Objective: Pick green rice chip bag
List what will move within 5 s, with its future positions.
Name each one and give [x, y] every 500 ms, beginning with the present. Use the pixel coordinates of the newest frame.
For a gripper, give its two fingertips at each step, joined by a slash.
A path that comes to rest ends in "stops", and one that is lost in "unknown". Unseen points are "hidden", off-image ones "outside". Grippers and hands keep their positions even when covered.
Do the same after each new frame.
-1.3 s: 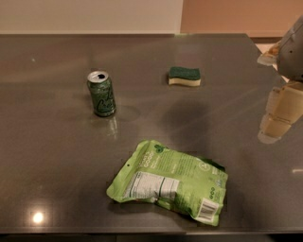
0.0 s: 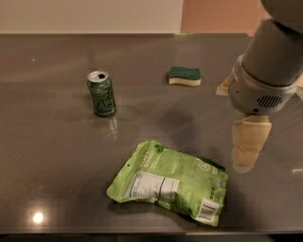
green rice chip bag: [170, 182] [170, 182] [170, 182] [170, 182] [170, 182] [169, 180] [169, 174] [169, 167] [171, 149] [172, 121] [173, 92]
robot gripper: [241, 170]/[218, 92] [228, 189]/[204, 112] [220, 204]/[194, 126] [214, 216]/[189, 136] [210, 224]/[186, 141] [207, 220]/[187, 150] [203, 208]/[190, 155] [199, 192]/[193, 159] [201, 172]/[197, 147] [204, 143]/[201, 121] [206, 113]/[204, 95]

